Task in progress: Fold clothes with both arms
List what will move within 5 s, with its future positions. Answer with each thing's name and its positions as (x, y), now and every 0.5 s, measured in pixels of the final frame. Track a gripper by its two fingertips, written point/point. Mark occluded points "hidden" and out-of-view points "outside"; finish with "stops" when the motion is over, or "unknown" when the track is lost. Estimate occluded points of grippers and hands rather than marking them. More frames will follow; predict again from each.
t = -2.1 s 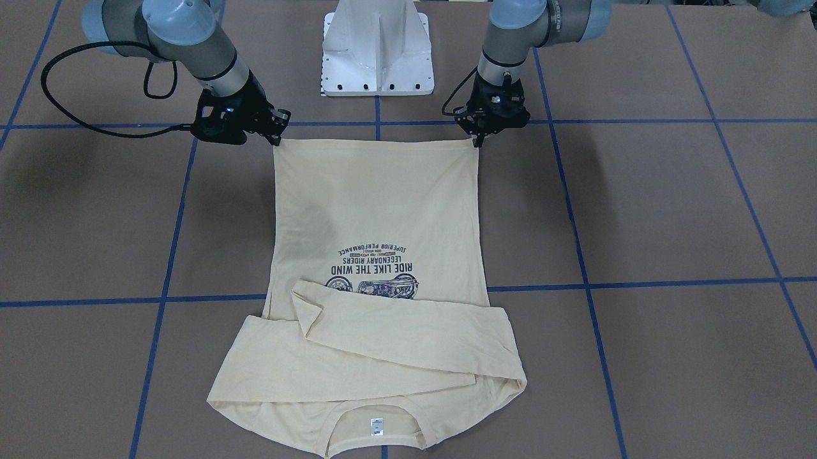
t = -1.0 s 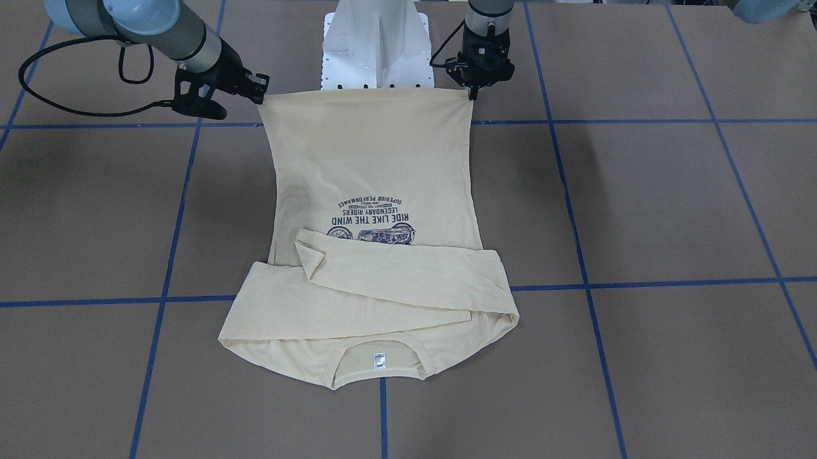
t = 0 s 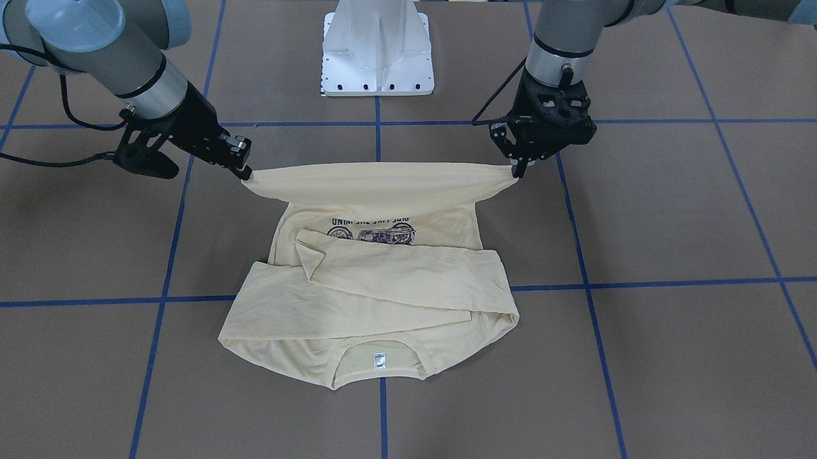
cream long-sleeved shirt: (374, 270) (372, 293) stops
robot's left gripper: (516, 176)/(516, 176) (520, 245)/(520, 245) (522, 279)/(522, 279) (511, 301)/(511, 301) (492, 312)/(492, 312) (483, 307)/(482, 307) (487, 310)/(487, 310) (490, 315)/(489, 315) (502, 314)/(472, 313) (512, 307)/(465, 306) (523, 288)/(474, 285)
robot's right gripper: (247, 178)/(247, 178) (222, 245)/(221, 245) (223, 295)/(222, 295) (228, 323)/(228, 323) (248, 317)/(248, 317) (253, 316)/(253, 316) (248, 320)/(248, 320) (245, 326)/(245, 326) (259, 332)/(233, 325) (269, 320)/(225, 310) (282, 267)/(243, 257)

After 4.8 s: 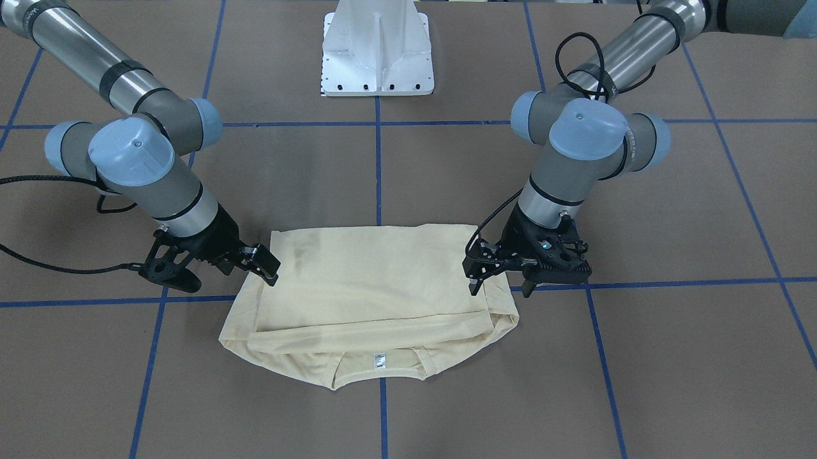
cream long-sleeved shirt: (371, 298) (371, 298) (371, 298) (371, 298) (372, 294) (374, 282) (375, 273) stops
robot's left gripper: (521, 295)/(473, 293) (524, 280)/(476, 278) (525, 279)/(477, 277) (526, 280)/(477, 277) (527, 280)/(478, 278) (527, 280)/(478, 277) (528, 280)/(480, 278) (530, 279)/(482, 277) stops
robot's right gripper: (273, 284)/(233, 275) (297, 250)/(259, 240) (300, 246)/(265, 236) (289, 245)/(279, 242) (289, 236)/(289, 236) (313, 194)/(313, 194) (317, 180)/(317, 180) (319, 180)/(312, 179) (332, 179)/(295, 173) stops

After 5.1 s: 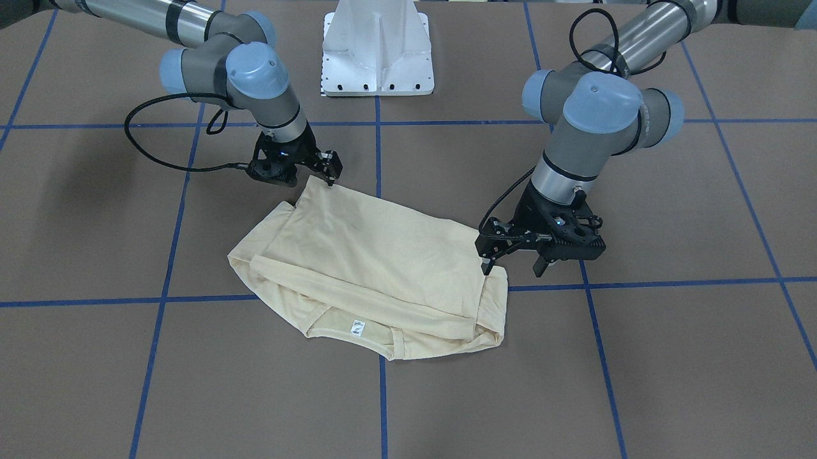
cream long-sleeved shirt: (375, 273) (375, 273) (375, 273) (372, 265) (370, 251) (370, 231) (370, 211) (370, 204) stops
robot's left gripper: (534, 274)/(486, 272) (534, 275)/(486, 273) (534, 275)/(486, 273) (534, 275)/(486, 273) (535, 275)/(487, 272) (538, 275)/(490, 272) (540, 274)/(493, 272) (539, 267)/(492, 264) (510, 233)/(466, 230) (483, 213)/(446, 212) (486, 216)/(451, 217)
robot's right gripper: (331, 183)/(296, 175) (325, 182)/(305, 178) (316, 181)/(315, 181) (316, 172)/(315, 172) (332, 137)/(331, 137) (355, 99)/(355, 99) (363, 86)/(362, 86) (368, 103)/(342, 99) (351, 144)/(311, 136) (327, 174)/(286, 165) (323, 178)/(282, 169)

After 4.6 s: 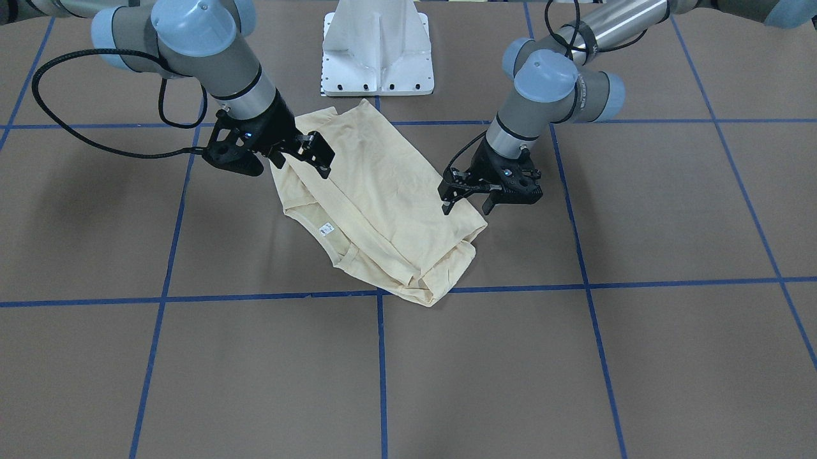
cream long-sleeved shirt: (370, 204) (370, 204) (370, 204) (370, 204) (370, 204) (370, 204) (370, 205) (379, 216) (389, 227) (390, 234) (390, 240)
robot's left gripper: (483, 213)/(446, 212) (487, 217)/(451, 218) (488, 220)/(456, 222) (487, 222)/(458, 223) (485, 224)/(461, 225) (473, 225)/(471, 225) (474, 227)/(473, 227) (477, 248)/(476, 248) (473, 285)/(472, 285) (454, 312)/(453, 312) (457, 327)/(450, 328)
robot's right gripper: (326, 175)/(285, 166) (323, 178)/(281, 169) (322, 179)/(280, 170) (321, 180)/(279, 171) (320, 181)/(278, 171) (317, 183)/(276, 173) (314, 185)/(273, 175) (307, 188)/(265, 178) (303, 190)/(261, 180) stops

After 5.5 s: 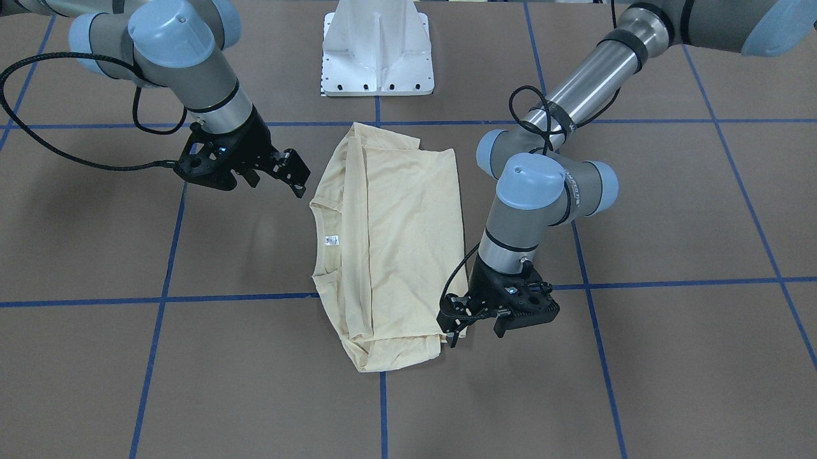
robot's left gripper: (492, 335)/(452, 343) (536, 310)/(491, 313) (561, 282)/(515, 280) (566, 276)/(521, 273) stops
robot's right gripper: (301, 194)/(259, 185) (321, 191)/(278, 186) (346, 179)/(301, 179) (372, 174)/(329, 176) (371, 174)/(331, 176) (361, 173)/(321, 174) (355, 172)/(315, 173) (361, 166)/(320, 168) (363, 158)/(323, 160) (358, 156)/(319, 158) (350, 158)/(311, 160)

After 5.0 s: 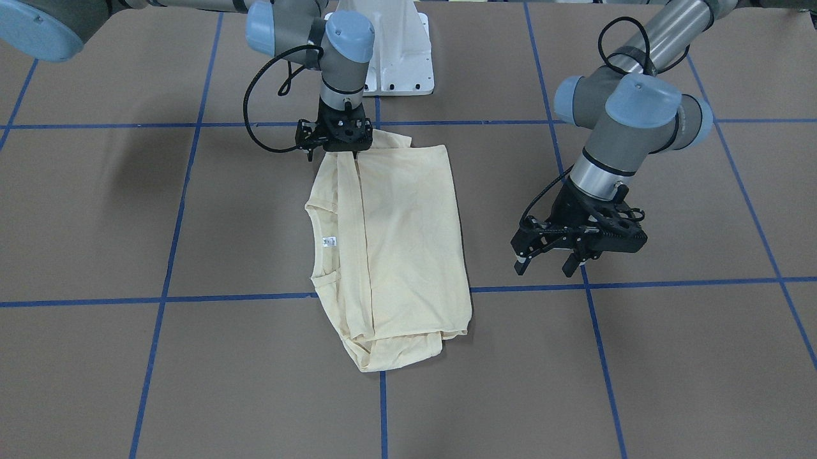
robot's right gripper: (350, 158)/(311, 160) (342, 163)/(301, 164) (335, 170)/(293, 172) (317, 173)/(276, 174) (314, 169)/(271, 172) (340, 185)/(296, 194) (373, 213)/(332, 224) (368, 230)/(336, 239) (368, 238)/(337, 247) (368, 233)/(343, 241) (362, 234)/(347, 239)

